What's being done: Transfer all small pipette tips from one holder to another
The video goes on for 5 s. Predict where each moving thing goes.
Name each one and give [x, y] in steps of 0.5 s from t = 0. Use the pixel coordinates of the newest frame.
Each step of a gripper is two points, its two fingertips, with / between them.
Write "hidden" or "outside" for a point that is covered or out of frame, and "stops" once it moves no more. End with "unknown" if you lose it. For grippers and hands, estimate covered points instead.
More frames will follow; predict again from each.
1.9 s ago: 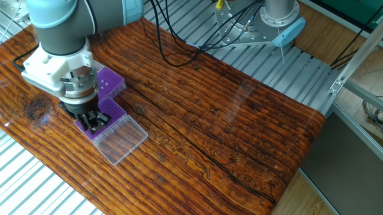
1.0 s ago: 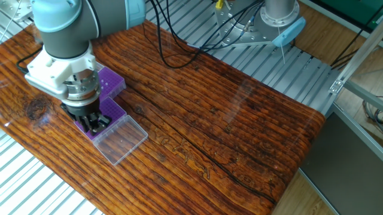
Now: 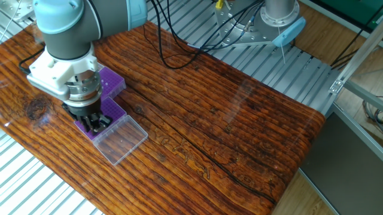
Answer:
black robot gripper: [94, 134]/[98, 131] [95, 134]/[99, 131] [95, 134]/[99, 131] [95, 134]/[99, 131] [94, 135]/[98, 132] [92, 135]/[96, 132] [90, 134]/[94, 131] [88, 133]/[92, 130] [86, 130]/[90, 128] [86, 125]/[89, 123] [85, 119]/[89, 117]

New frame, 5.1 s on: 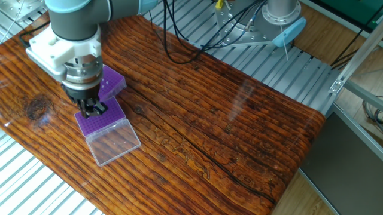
black robot gripper: [85, 118]/[89, 115] [85, 106]/[89, 104] [86, 95]/[90, 92] [88, 89]/[91, 87] [91, 87]/[95, 84] [91, 87]/[95, 84] [91, 87]/[95, 85] [91, 87]/[95, 85] stops

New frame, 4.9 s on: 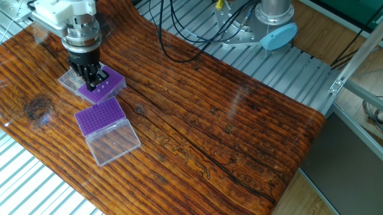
black robot gripper: [90, 90]/[94, 88] [90, 91]/[93, 88] [92, 91]/[95, 89] [94, 90]/[98, 88] [98, 88]/[101, 85] [99, 87]/[102, 85] [104, 89]/[107, 87] [110, 91]/[113, 89] [116, 93]/[119, 91] [122, 101]/[126, 99] [126, 110]/[130, 107]

